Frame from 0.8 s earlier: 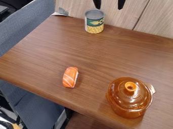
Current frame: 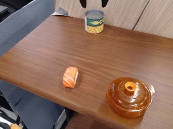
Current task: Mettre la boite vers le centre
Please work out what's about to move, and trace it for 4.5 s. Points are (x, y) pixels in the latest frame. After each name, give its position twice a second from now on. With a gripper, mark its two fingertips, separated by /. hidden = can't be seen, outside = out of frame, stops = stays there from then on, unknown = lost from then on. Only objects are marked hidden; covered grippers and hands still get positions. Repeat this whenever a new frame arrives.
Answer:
green and yellow corn can: (94, 22) (94, 22) (94, 22) (94, 23) (92, 25) (92, 30) (90, 39) (87, 49) (86, 53) (86, 53)
black robot gripper: (84, 8)/(104, 7) (83, 8)/(102, 7) (83, 9)/(100, 7) (82, 14)/(98, 12) (81, 21)/(96, 19) (82, 25)/(99, 24) (80, 32)/(98, 32) (77, 41)/(97, 41) (79, 36)/(99, 36) (81, 25)/(101, 24)

